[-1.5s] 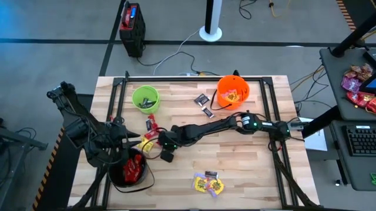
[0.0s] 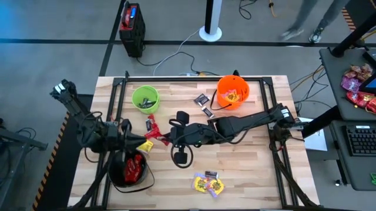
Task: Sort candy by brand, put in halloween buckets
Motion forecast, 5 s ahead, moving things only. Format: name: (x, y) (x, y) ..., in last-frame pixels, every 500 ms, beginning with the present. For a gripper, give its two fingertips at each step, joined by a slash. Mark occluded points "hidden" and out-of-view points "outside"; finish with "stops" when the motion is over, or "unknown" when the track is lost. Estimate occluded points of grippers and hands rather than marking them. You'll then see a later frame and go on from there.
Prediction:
red candy bar: (162, 139) (158, 139) (153, 139) (152, 139) hidden hidden hidden hidden (136, 162) stops
robot's left gripper: (147, 140)/(147, 141) (150, 134)/(150, 142) (155, 137)/(155, 144) (155, 137)/(155, 138) (136, 151)/(136, 151) (131, 160)/(131, 165) (135, 151)/(135, 158) (140, 140)/(141, 147) (140, 140)/(142, 147) (141, 139)/(142, 146) (141, 137)/(143, 144)
robot's right gripper: (163, 138)/(163, 137) (160, 138)/(160, 137) (157, 140)/(157, 139) (157, 141)/(157, 138) (162, 137)/(163, 129) (163, 138)/(165, 130) (190, 160)/(192, 153) (218, 181)/(219, 174) (212, 175)/(214, 169) (207, 166)/(207, 166) (196, 125)/(196, 124)

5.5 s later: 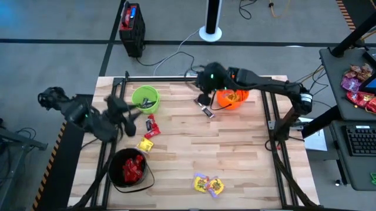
brown chocolate bar: hidden (192, 66) (176, 78) (175, 76) (175, 76) (176, 77) (164, 81) (154, 93) (147, 104) hidden hidden
robot's left gripper: (139, 106)/(143, 111) (132, 82)/(136, 84) (157, 78)/(159, 81) (168, 77)/(168, 80) (177, 74)/(177, 76) (178, 74)/(178, 74) (168, 77)/(168, 77) (144, 93)/(144, 93) (147, 91)/(149, 93) (153, 93)/(155, 95) (154, 108)/(155, 111)
robot's right gripper: (197, 85)/(198, 84) (192, 70)/(192, 69) (176, 81)/(176, 80) (176, 79)/(176, 78) (174, 80)/(174, 79) (174, 81)/(174, 80) (175, 79)/(176, 76) (176, 79)/(177, 75) (178, 82)/(178, 78) (188, 97)/(190, 94) (213, 116)/(215, 114)

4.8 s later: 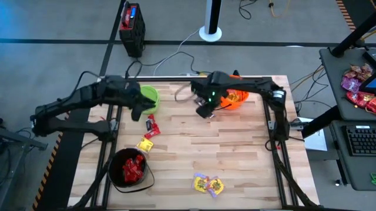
brown chocolate bar: (207, 112) hidden (207, 112) hidden hidden hidden hidden (199, 134) hidden hidden hidden
robot's left gripper: (154, 102)/(155, 105) (154, 115)/(154, 119) (154, 113)/(154, 117) (154, 113)/(154, 117) (148, 108)/(147, 112) (138, 102)/(137, 106) (138, 103)/(138, 107) (140, 104)/(140, 108) (148, 117)/(148, 121) (150, 116)/(150, 120) (150, 113)/(150, 116)
robot's right gripper: (209, 113)/(212, 111) (210, 118)/(211, 116) (204, 106)/(205, 106) (202, 110)/(202, 110) (207, 121)/(207, 121) (209, 112)/(209, 112) (208, 115)/(208, 115) (196, 126)/(196, 125) (198, 136)/(198, 135) (200, 134)/(202, 129) (197, 133)/(199, 127)

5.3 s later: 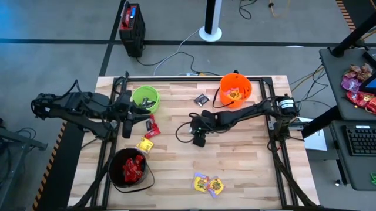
robot's left gripper: (151, 113)/(151, 116) (152, 113)/(152, 117) (156, 116)/(157, 119) (163, 124)/(163, 128) (177, 133)/(176, 137) (190, 134)/(190, 134) stops
robot's right gripper: (194, 133)/(196, 127) (196, 138)/(199, 132) (199, 138)/(199, 138) (197, 136)/(197, 135) (206, 136)/(206, 136) (208, 138)/(209, 138) (199, 140)/(204, 142) (197, 141)/(203, 142) (198, 138)/(203, 139) (199, 137)/(202, 138) (199, 140)/(203, 141)

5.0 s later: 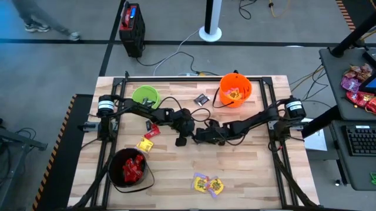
brown chocolate bar: (195, 138) (196, 138) (194, 138) (195, 128) (195, 119) (190, 103) (181, 94) (176, 90) (172, 89) (169, 88) (159, 88)
robot's left gripper: (193, 135)/(193, 135) (191, 136)/(191, 136) (192, 136)/(192, 136) (192, 137)/(192, 137) (188, 125)/(188, 125) (171, 90)/(171, 90) (168, 93)/(168, 93) (169, 89)/(169, 93) (169, 87)/(169, 89) (169, 87)/(169, 87) (145, 94)/(145, 94)
robot's right gripper: (199, 140)/(203, 141) (200, 143)/(206, 144) (195, 140)/(200, 141) (197, 139)/(198, 139) (198, 132)/(198, 132) (193, 99)/(193, 99) (183, 94)/(183, 94) (177, 90)/(177, 90) (175, 91)/(175, 91) (174, 91)/(174, 89) (180, 85)/(181, 82)

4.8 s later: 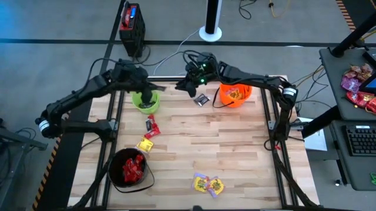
brown chocolate bar: (159, 88) hidden hidden (147, 103) (147, 103) (147, 103) (147, 103) hidden hidden hidden (147, 103)
brown chocolate bar: (200, 98) (200, 98) (200, 98) (199, 99) (196, 103) (193, 106) (193, 107) (190, 108) (187, 110) (179, 107) (176, 106)
robot's left gripper: (157, 87)/(157, 87) (144, 97)/(144, 97) (145, 99)/(146, 101) (144, 93)/(146, 95) (140, 71)/(142, 73) (142, 76)/(144, 78) (135, 74)/(137, 76) (137, 77)/(139, 79) (152, 99)/(152, 101) (168, 96)/(168, 101) (174, 99)/(173, 105)
robot's right gripper: (175, 88)/(176, 85) (183, 87)/(185, 84) (192, 91)/(196, 89) (199, 99)/(203, 96) (194, 108)/(197, 105) (192, 104)/(191, 99) (197, 110)/(194, 105) (194, 111)/(194, 111) (188, 113)/(188, 113) (177, 110)/(177, 110) (175, 108)/(175, 108)

